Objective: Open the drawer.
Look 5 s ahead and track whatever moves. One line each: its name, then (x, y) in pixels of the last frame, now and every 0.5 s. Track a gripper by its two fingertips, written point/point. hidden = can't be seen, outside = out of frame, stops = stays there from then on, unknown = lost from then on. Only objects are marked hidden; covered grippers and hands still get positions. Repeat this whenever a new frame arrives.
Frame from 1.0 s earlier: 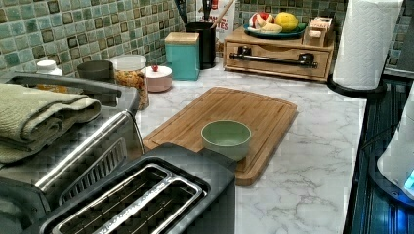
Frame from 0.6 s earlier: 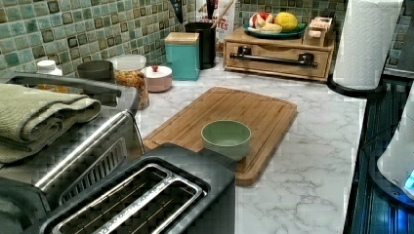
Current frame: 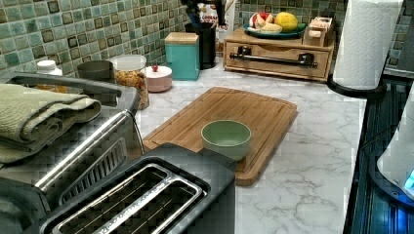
black robot gripper: (198, 31)/(221, 23) (226, 40)/(236, 30) (246, 38)/(253, 28) (256, 46)/(261, 34) (252, 56)/(257, 42) (254, 55)/(260, 42) (260, 62)/(266, 49) (265, 74)/(270, 59) (263, 87)/(269, 71) (270, 82)/(275, 67) (265, 78)/(270, 64)

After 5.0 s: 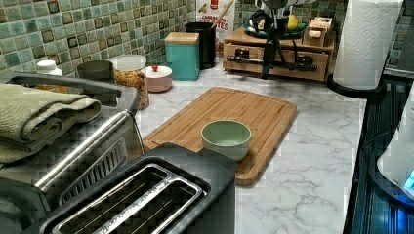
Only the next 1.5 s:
wooden drawer with black handle: (279, 56) (276, 60) (270, 67) (268, 70)
black robot gripper: (265, 78)/(270, 64) (258, 85)/(265, 71) (247, 96)/(258, 83) (239, 98)/(255, 88)

